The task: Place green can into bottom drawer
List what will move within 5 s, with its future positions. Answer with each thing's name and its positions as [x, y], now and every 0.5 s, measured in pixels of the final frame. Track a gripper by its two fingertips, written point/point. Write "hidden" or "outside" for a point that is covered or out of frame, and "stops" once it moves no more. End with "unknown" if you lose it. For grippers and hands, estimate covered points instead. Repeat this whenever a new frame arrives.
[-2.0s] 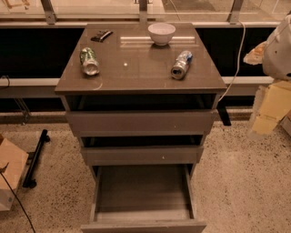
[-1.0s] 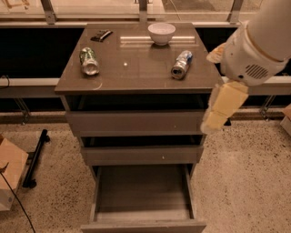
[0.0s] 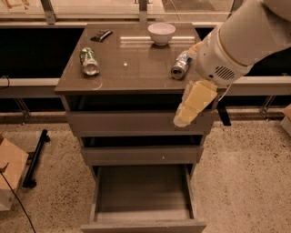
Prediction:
robot gripper: [179, 125]/[180, 112] [162, 107]/[163, 97] [144, 91]/[145, 82] [134, 84]/[135, 76] [122, 77]/[124, 70] [117, 79]/[118, 71] [110, 83]/[111, 75] [100, 82]/[101, 74] [91, 79]/[93, 71] [83, 76]/[84, 67] [74, 74]/[77, 65]

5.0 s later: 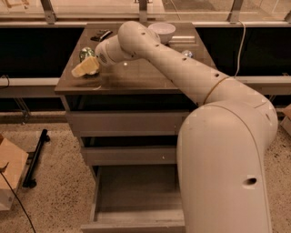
green can: [89, 61] [88, 60] [87, 58] [88, 56] [94, 54] [104, 59] [120, 66] [142, 91] [158, 120] [156, 135] [154, 142]
robot gripper: [74, 74]/[77, 65] [77, 73]/[81, 63] [79, 71]/[84, 61] [83, 69]/[89, 58] [91, 67]/[96, 56] [103, 73]/[108, 60] [119, 82]/[124, 68] [141, 108]/[145, 92] [156, 139]/[161, 122] [154, 154]/[159, 137] [152, 160]/[157, 144]

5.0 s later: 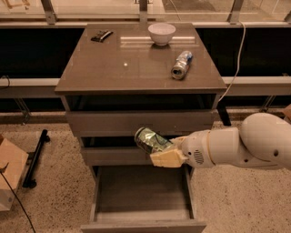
green can: [154, 142] [154, 149] [153, 154] [154, 156] [154, 160] [153, 164] [151, 168] [151, 172] [151, 177] [150, 177] [148, 180]
robot gripper: [152, 160]/[157, 144] [152, 165]/[157, 150] [151, 169]/[156, 155] [152, 170]/[157, 158] [152, 173]/[156, 161] [150, 177]/[155, 165] [149, 180]/[154, 169] [149, 183]/[153, 174] [150, 186]/[153, 178] [149, 187]/[153, 179] [147, 190]/[151, 181]

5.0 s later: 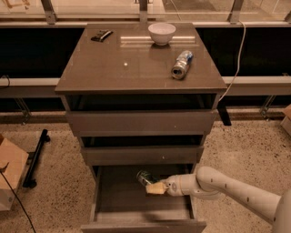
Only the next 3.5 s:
green can: [148, 180] [146, 185] [144, 188] [145, 191] [145, 193] [146, 196] [147, 199] [147, 202]
robot gripper: [147, 190]/[151, 181] [145, 194]/[149, 186] [143, 196]/[147, 188] [143, 198]/[147, 190] [143, 200]/[147, 192] [142, 202]/[146, 195] [142, 204]/[146, 198] [139, 205]/[143, 196]

